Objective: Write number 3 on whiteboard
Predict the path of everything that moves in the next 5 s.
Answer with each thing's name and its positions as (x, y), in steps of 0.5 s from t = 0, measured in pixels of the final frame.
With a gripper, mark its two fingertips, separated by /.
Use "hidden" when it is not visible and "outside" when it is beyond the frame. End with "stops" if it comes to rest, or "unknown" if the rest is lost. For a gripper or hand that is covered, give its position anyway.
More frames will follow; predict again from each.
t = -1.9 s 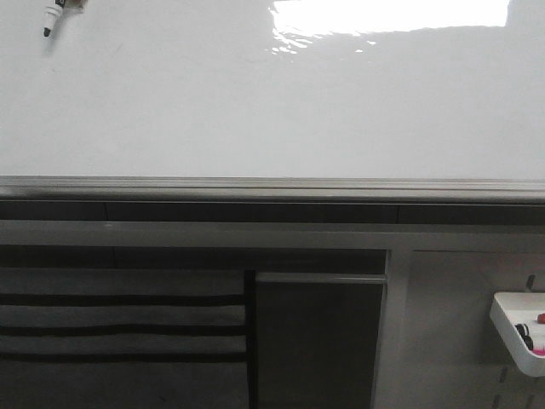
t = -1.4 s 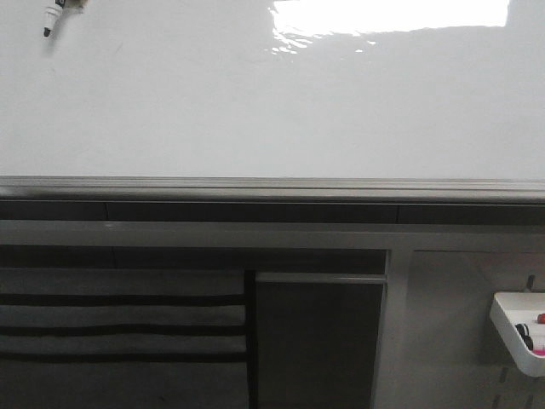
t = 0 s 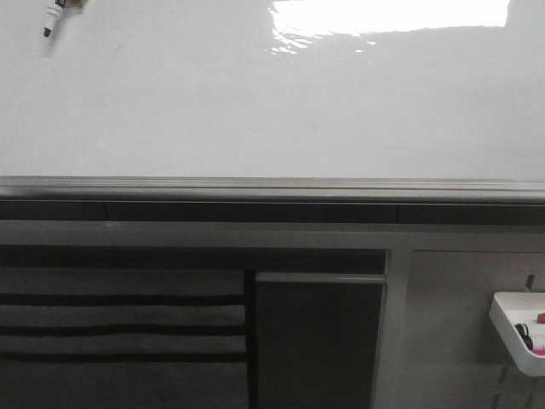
black marker with taped red magnet: (60, 10) (60, 10) (60, 10) (60, 10) (60, 10) (60, 10) (61, 10) (61, 10) (61, 9) hidden (158, 15)
left gripper: outside outside outside outside outside outside outside (84, 25)/(57, 19) (73, 27)/(51, 18) outside (109, 75)/(130, 38)

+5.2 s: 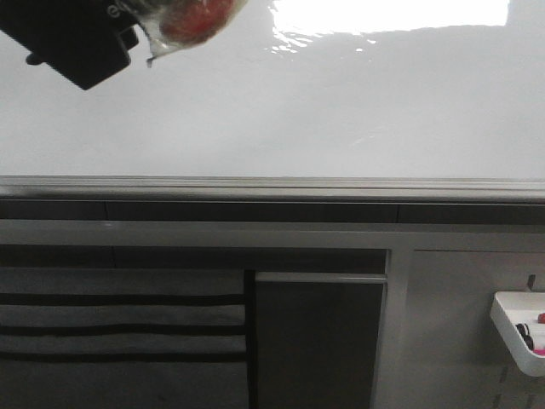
black marker with taped red magnet: (158, 15) (167, 10) (170, 9) (195, 6) (284, 5) (405, 6) (466, 13) (426, 28) (385, 43) (342, 61) (339, 37)
left gripper: (109, 75)/(130, 38) (119, 68)/(141, 32) (123, 66)/(145, 29) outside outside outside outside outside outside outside outside

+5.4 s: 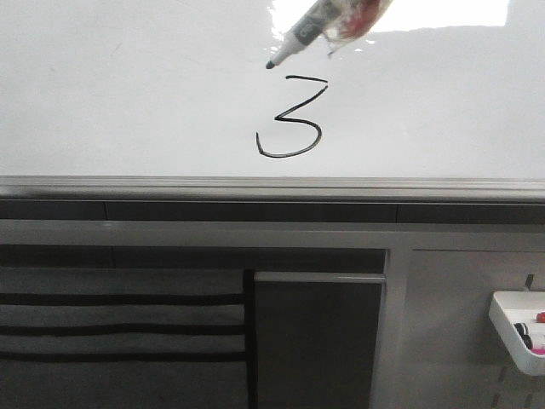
black marker with taped red magnet: (336, 17) (345, 13) (303, 14) (301, 13) (280, 16) (176, 39) (71, 62) (37, 70) stops
left gripper: outside outside (220, 22)/(175, 0) (274, 37)/(190, 15) (299, 53)/(192, 29) (190, 73)/(134, 38) (82, 92)/(75, 47) (54, 101)/(57, 49) outside outside outside

